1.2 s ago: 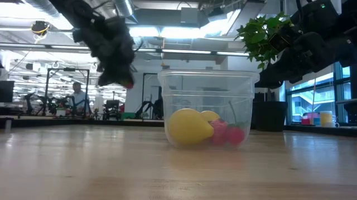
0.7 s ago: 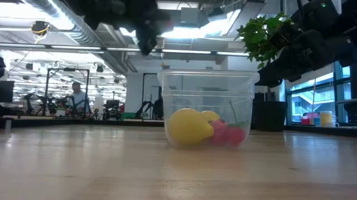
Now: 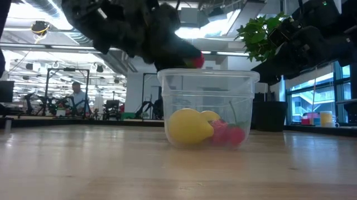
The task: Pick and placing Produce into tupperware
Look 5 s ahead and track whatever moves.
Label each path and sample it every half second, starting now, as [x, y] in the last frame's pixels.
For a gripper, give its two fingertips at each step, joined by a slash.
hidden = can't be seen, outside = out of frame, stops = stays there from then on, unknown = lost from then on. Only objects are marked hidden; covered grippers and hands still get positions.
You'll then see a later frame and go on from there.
small red strawberry: [195, 61] [194, 79] [195, 85] [198, 87] [207, 113] [212, 128] stops
clear plastic container: [208, 108] [199, 104] [196, 104] [205, 107] stops
yellow pear: [190, 127] [183, 125] [181, 125] [188, 127] stops
robot's left gripper: [202, 63]/[201, 55] [202, 89]/[202, 83] [202, 88]/[202, 82] [204, 85]/[204, 79] [205, 83]/[205, 77] [195, 36]/[186, 15] [157, 13]/[156, 5] [124, 45]/[125, 41] [108, 62]/[109, 57] [101, 64]/[102, 59] [101, 60]/[101, 56]
robot's right gripper: [250, 78]/[244, 83] [250, 78]/[244, 83] [250, 78]/[244, 83] [250, 78]/[244, 83] [250, 78]/[244, 83] [250, 78]/[244, 83] [238, 68]/[237, 72] [246, 60]/[246, 64] [263, 49]/[264, 54] [274, 52]/[273, 57] [273, 61]/[273, 66]

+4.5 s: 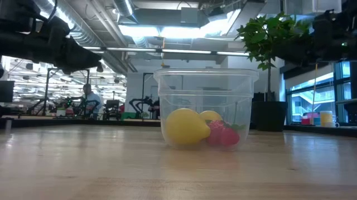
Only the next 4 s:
robot's right gripper: [274, 52]/[273, 57] [273, 61]/[273, 66] stops

